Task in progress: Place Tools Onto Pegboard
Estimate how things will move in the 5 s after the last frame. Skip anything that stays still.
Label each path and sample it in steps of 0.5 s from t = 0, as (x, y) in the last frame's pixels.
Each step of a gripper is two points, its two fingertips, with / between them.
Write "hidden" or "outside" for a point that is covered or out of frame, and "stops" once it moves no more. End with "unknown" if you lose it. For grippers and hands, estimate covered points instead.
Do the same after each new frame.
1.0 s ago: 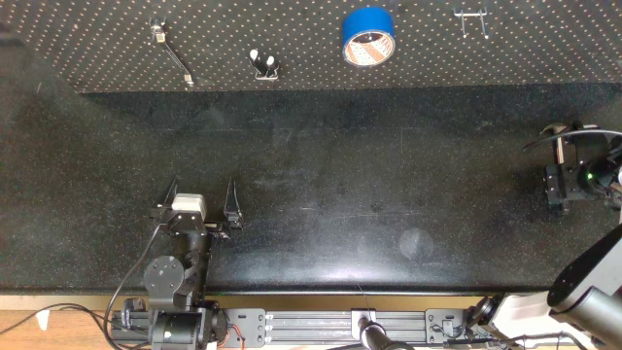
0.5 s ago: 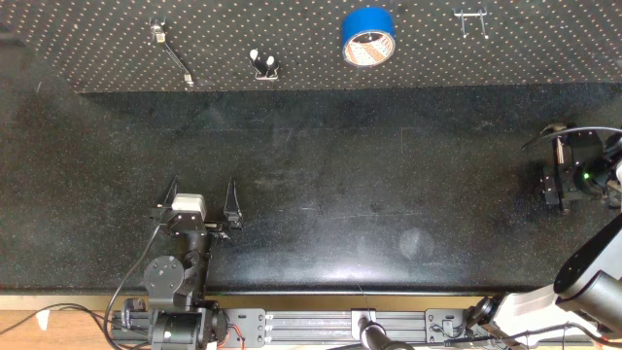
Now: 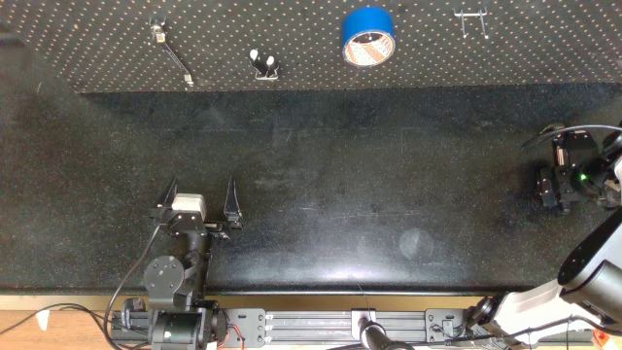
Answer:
claw hammer with black grip: (560, 168) (567, 148) (574, 128) (526, 70) (488, 67) (471, 67) (469, 52) (467, 39) stops
robot's right gripper: (538, 190)/(582, 188) (558, 189)/(561, 189) (567, 169)/(569, 169) (517, 87)/(518, 87) (474, 87)/(476, 87) (469, 92)/(471, 91) (451, 95)/(486, 90) (451, 106)/(502, 98) (449, 152)/(500, 143) (449, 169)/(499, 164) (455, 172)/(505, 167)

